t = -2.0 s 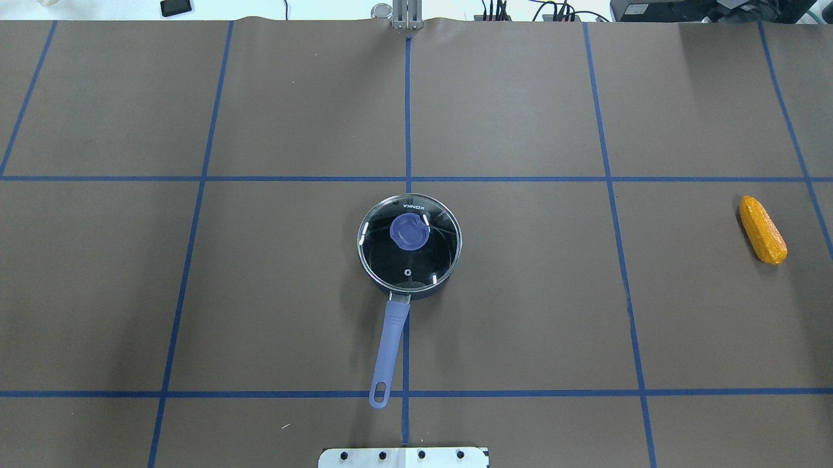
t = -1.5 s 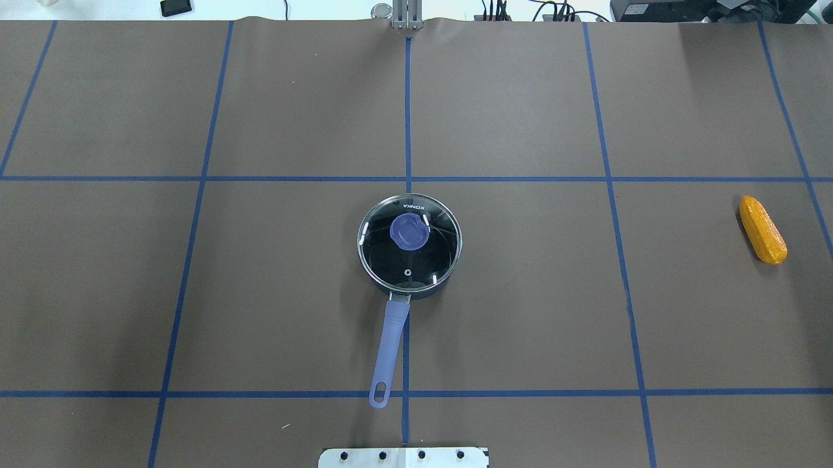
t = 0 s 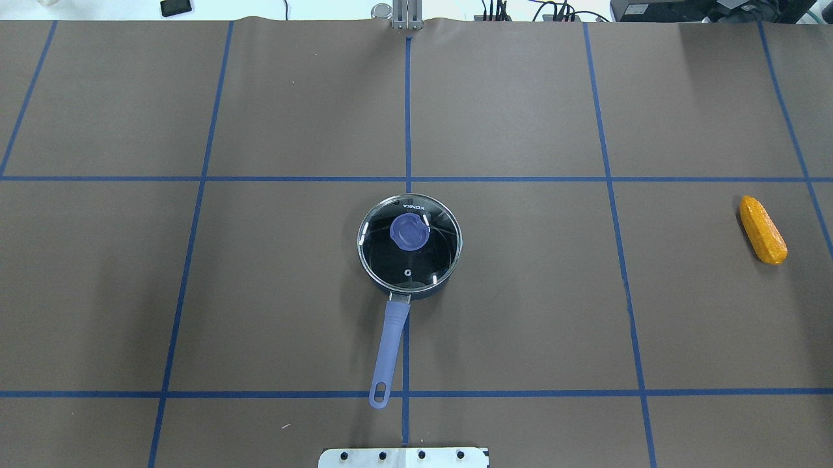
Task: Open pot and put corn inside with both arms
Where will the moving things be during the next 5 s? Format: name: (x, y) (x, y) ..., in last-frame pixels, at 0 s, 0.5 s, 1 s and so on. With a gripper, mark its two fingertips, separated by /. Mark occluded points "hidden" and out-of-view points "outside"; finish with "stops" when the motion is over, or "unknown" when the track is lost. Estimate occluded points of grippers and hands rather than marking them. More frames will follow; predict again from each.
robot's left gripper: outside outside (121, 139)/(168, 141) (253, 178)/(309, 177) (334, 233)/(392, 232) (371, 245)/(428, 245) (377, 246)/(433, 244) (388, 241)/(443, 239) (380, 228)/(434, 227) stops

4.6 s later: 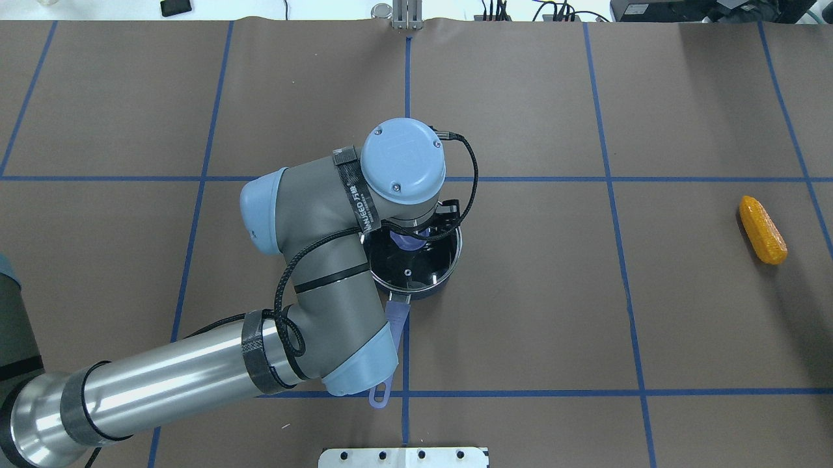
glass lid with blue knob: (410, 242) (410, 242) (410, 242) (414, 245) (386, 235) (320, 209) (254, 182) (213, 189) (181, 206) (168, 211) (159, 214)
robot's left gripper: (383, 226)/(436, 225) (386, 229)/(438, 228) (388, 234)/(433, 233) (397, 238)/(435, 237) (391, 233)/(430, 232) (327, 200)/(366, 204) (238, 164)/(275, 175) (178, 171)/(212, 183) (157, 194)/(188, 205) (163, 200)/(192, 211) (136, 200)/(164, 213)
robot's right gripper: outside outside outside outside outside outside (813, 167)/outside (794, 171)/outside (794, 175)/outside stops

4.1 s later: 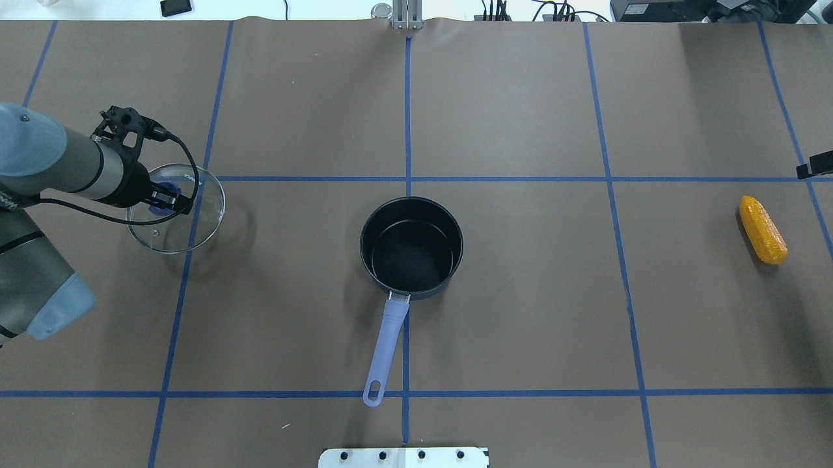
glass lid with blue knob: (176, 209) (167, 212) (157, 215) stops
yellow corn cob: (763, 230) (763, 230) (763, 230) (763, 230) (763, 230) (763, 230) (763, 230) (763, 230) (762, 227) (752, 211) (708, 160)
robot's left gripper: (158, 195)/(188, 207) (162, 201)/(191, 212) (134, 200)/(161, 213) (132, 203)/(159, 216) (128, 190)/(167, 209) (50, 133)/(90, 152) outside outside outside outside outside
robot's right gripper: (794, 175)/outside (796, 177)/outside (797, 179)/outside (797, 179)/outside (797, 179)/outside (783, 189)/(829, 184) (763, 214)/(809, 206) (747, 236)/(789, 228) (746, 241)/(777, 235) (734, 224)/(754, 220) (689, 173)/(712, 170)

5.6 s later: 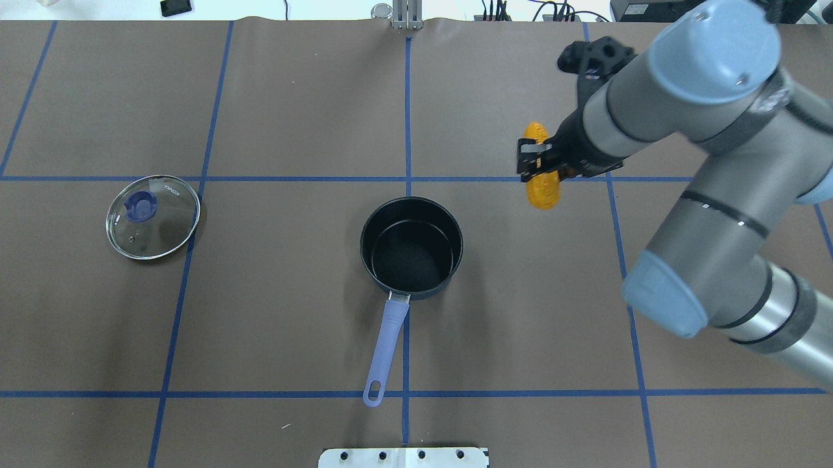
yellow corn cob: (540, 166) (459, 214) (438, 228) (418, 235) (406, 252) (398, 256) stops
robot's right gripper: (528, 174)/(554, 176) (440, 225)/(466, 227) (424, 236)/(449, 238) (403, 241)/(428, 244) (389, 238)/(427, 241) (394, 217)/(449, 223) (508, 160)/(564, 161) (689, 127)/(743, 116) outside outside outside

